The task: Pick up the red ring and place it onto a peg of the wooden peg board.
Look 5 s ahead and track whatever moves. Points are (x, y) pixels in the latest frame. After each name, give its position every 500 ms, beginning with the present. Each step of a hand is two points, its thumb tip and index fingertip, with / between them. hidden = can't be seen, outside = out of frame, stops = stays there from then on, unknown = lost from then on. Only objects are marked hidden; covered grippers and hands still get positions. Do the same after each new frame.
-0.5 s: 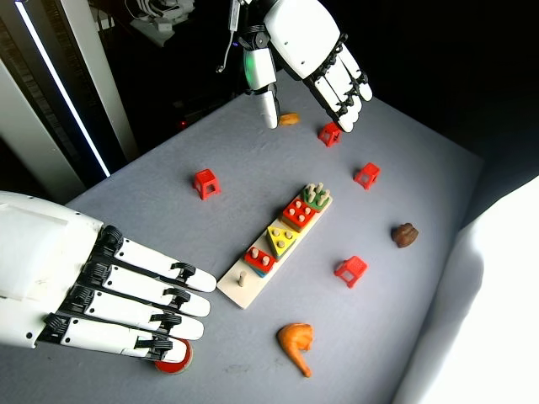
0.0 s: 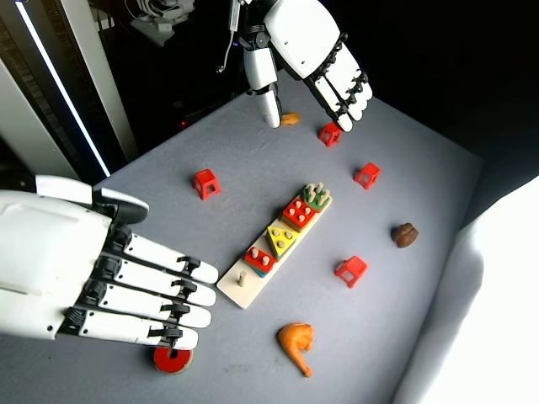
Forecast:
red ring: (173, 355) (173, 355) (173, 355) (173, 355) (173, 355) (167, 350) (173, 336) (202, 317) hidden hidden hidden
left robot hand: (145, 210)/(215, 275) (135, 270)/(215, 316) (125, 330)/(215, 357) (133, 347)/(209, 372) (138, 349)/(211, 373) (145, 342)/(198, 363) (158, 330)/(197, 351) (185, 311)/(228, 331) (212, 284)/(254, 301) (228, 267)/(265, 283) (230, 263)/(265, 277)

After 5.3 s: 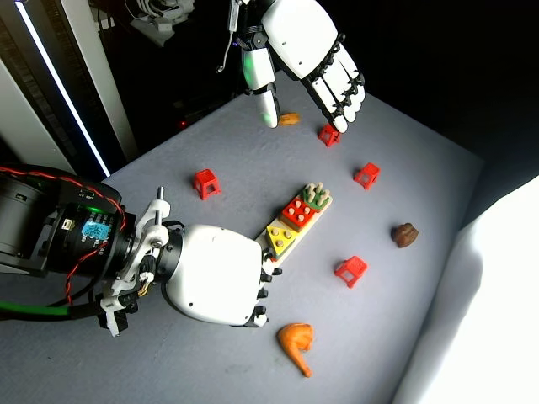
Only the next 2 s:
left robot hand: (228, 260)/(264, 273) (227, 265)/(271, 279) (225, 271)/(279, 285) (179, 274)/(245, 291) (103, 276)/(184, 296)

